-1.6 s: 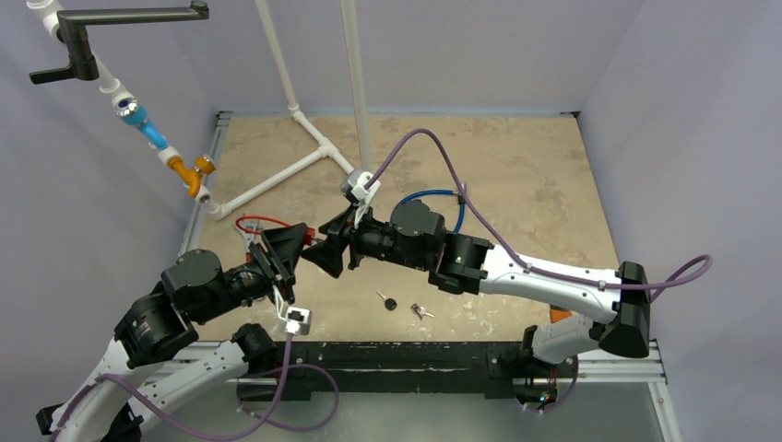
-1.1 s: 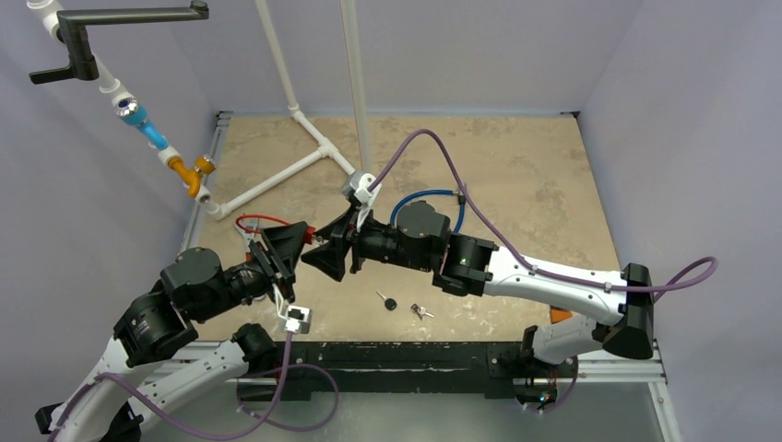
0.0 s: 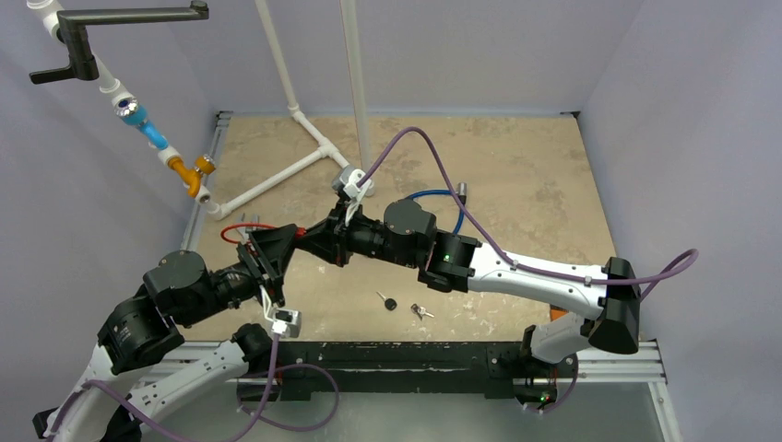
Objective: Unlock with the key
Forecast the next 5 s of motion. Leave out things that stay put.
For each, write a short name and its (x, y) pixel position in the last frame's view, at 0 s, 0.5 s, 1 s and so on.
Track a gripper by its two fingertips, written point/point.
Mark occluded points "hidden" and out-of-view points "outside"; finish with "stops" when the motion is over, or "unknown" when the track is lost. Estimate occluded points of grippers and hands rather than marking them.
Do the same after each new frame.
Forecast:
red cable padlock: (286, 232) (299, 240) (312, 248) (320, 253) (319, 254) (318, 255) (317, 258) (316, 263) (316, 263) (320, 259) (324, 254)
small keys of the red padlock: hidden hidden hidden hidden hidden hidden hidden hidden (334, 265) (336, 257) (337, 249)
robot's left gripper: (301, 233)/(301, 243) (301, 222)/(307, 264) (310, 215)/(318, 265) (317, 244)/(314, 284) (321, 255)/(320, 272) (322, 261)/(321, 272) (322, 264)/(322, 269) (320, 264)/(320, 269) (325, 270)/(325, 275) (326, 271)/(326, 277) (334, 250)/(334, 256)
robot's right gripper: (299, 239)/(300, 239) (311, 245)/(312, 242) (327, 257)/(328, 254) (329, 259)/(331, 256) (322, 260)/(323, 257) (322, 264)/(323, 260) (323, 270)/(330, 252) (338, 268)/(346, 244) (326, 285)/(332, 259) (339, 289)/(348, 255) (318, 289)/(331, 262)

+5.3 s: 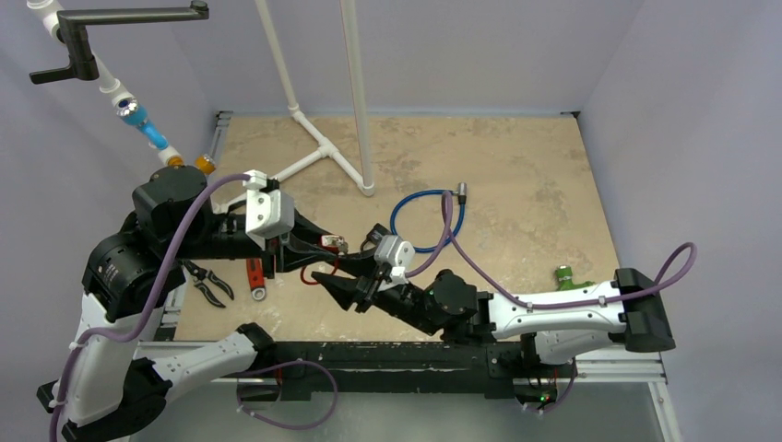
small keys of the red padlock: (341, 245) (341, 249) (340, 253) (339, 257) (342, 255) (341, 253) (340, 253) (340, 256) (341, 259) (345, 261) (348, 260)
robot's left gripper: (338, 247)/(338, 253) (336, 246)/(336, 252) (337, 252)/(337, 258) (336, 258)/(336, 264) (337, 257)/(336, 274) (335, 254)/(335, 269) (331, 252)/(331, 265) (331, 250)/(332, 258) (328, 266)/(328, 272) stops
robot's right gripper: (315, 273)/(322, 261) (340, 283)/(355, 253) (326, 289)/(340, 259) (321, 269)/(321, 269) (316, 263)/(316, 263) (309, 267)/(309, 267) (311, 263)/(311, 263) (303, 270)/(309, 258) (375, 268)/(380, 255) (360, 248)/(360, 248) (363, 235)/(363, 235)

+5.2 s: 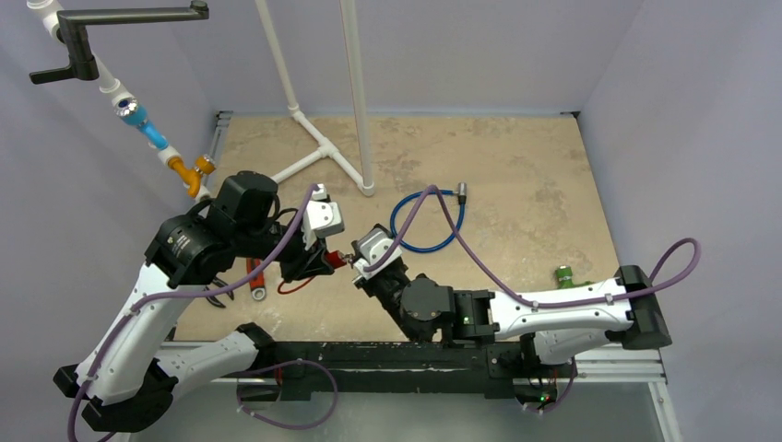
red cable padlock: (325, 263) (321, 267) (321, 267) (322, 268) (320, 270) (320, 269) (318, 266) (318, 256) (318, 247) (316, 238) (314, 229)
small keys of the red padlock: (349, 259) (342, 269) (343, 266) (342, 267) (340, 270) (339, 269) (337, 269) hidden hidden hidden (335, 237)
robot's left gripper: (333, 265)/(334, 270) (330, 271)/(331, 277) (327, 270)/(328, 276) (327, 271)/(328, 277) (327, 273)/(327, 279) (327, 273)/(327, 279) (324, 272)/(324, 278) (318, 253)/(318, 259) (320, 236)/(321, 242) (322, 224)/(322, 230) (321, 224)/(322, 230)
robot's right gripper: (354, 242)/(354, 242) (347, 253)/(347, 253) (396, 220)/(408, 213) (357, 265)/(364, 245) (348, 276)/(351, 256) (343, 269)/(343, 269) (338, 267)/(338, 267) (334, 254)/(334, 254) (334, 244)/(334, 244) (333, 239)/(333, 239) (348, 250)/(356, 237)

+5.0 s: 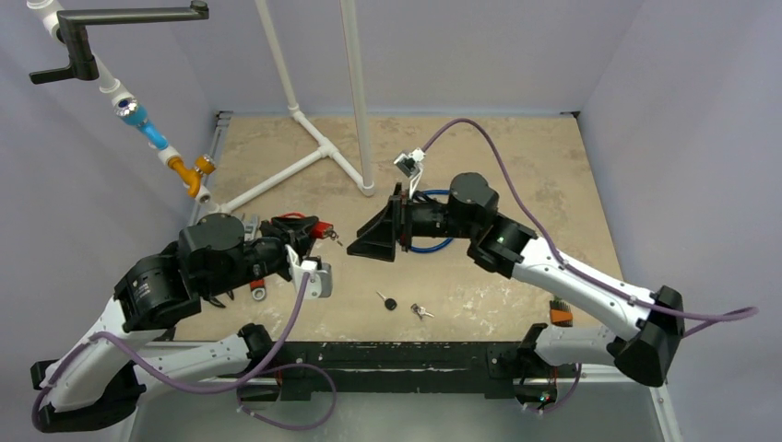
red cable padlock: (314, 228) (325, 256) (330, 265) (329, 265) (329, 261) (334, 258) (339, 255) (339, 255) (339, 254) (338, 254) (346, 253)
small keys of the red padlock: (335, 237) (342, 259) (350, 265) (349, 264) (349, 259) (355, 255) (361, 252) hidden hidden hidden hidden
robot's left gripper: (321, 226)/(321, 232) (334, 255)/(334, 261) (338, 271)/(338, 277) (338, 267)/(338, 273) (335, 267)/(335, 273) (326, 257)/(327, 277) (331, 258)/(331, 261) (330, 258)/(330, 259) (330, 261)/(330, 262) (327, 261)/(327, 262) (329, 257)/(329, 269)
robot's right gripper: (350, 250)/(358, 236) (364, 279)/(366, 234) (353, 270)/(357, 234) (346, 280)/(346, 251) (339, 267)/(339, 263) (352, 259)/(353, 254) (351, 261)/(351, 257) (343, 275)/(345, 248) (339, 268)/(342, 244) (339, 256)/(340, 252) (340, 258)/(341, 253)

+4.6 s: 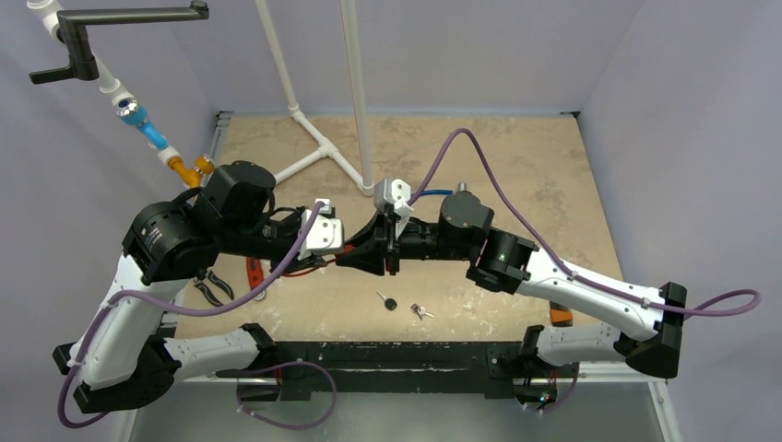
red cable padlock: (340, 254) (347, 253) (354, 251) (360, 250) (364, 248) (403, 245) (449, 237) (463, 245) (454, 262) (458, 257) (461, 253)
robot's left gripper: (328, 259)/(328, 266) (330, 257)/(330, 267) (335, 256)/(335, 256) (324, 258)/(324, 258) (302, 187)/(320, 237) (300, 181)/(324, 223) (304, 196)/(327, 234) (306, 199)/(328, 237) (305, 202)/(327, 240) (310, 210)/(331, 247) (309, 213)/(330, 250)
robot's right gripper: (340, 256)/(340, 251) (340, 258)/(341, 253) (348, 255)/(349, 251) (366, 251)/(367, 246) (373, 247)/(374, 243) (410, 236)/(413, 234) (469, 215)/(473, 215) (474, 237)/(483, 241) (470, 244)/(481, 248) (430, 261)/(442, 263) (452, 263)/(465, 267)

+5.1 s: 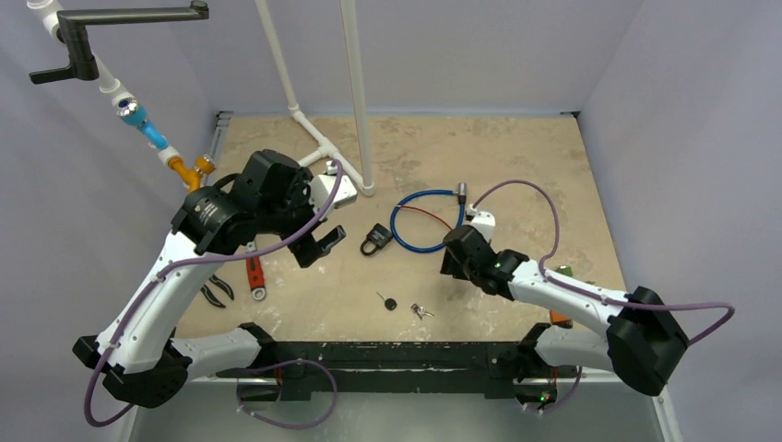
bunch of silver keys: (420, 311) (420, 311) hidden hidden hidden (378, 266) (367, 265) (352, 264) (339, 262) (338, 258) (343, 263)
robot's left gripper: (309, 216)/(329, 252) (308, 228)/(326, 264) (304, 227)/(323, 264) (299, 227)/(317, 266) (298, 223)/(315, 264) (318, 253)/(327, 297) (340, 247)/(341, 295) (350, 249)/(349, 296) (352, 266)/(352, 278) (349, 269)/(349, 269) (345, 266)/(345, 266)
robot's right gripper: (444, 262)/(459, 265) (402, 300)/(416, 293) (402, 307)/(417, 298) (408, 310)/(416, 306) (404, 299)/(404, 299) (386, 269)/(386, 269) (358, 262)/(358, 262) (345, 259)/(345, 259) (340, 255)/(340, 255) (341, 255)/(341, 255) (350, 260)/(350, 260)

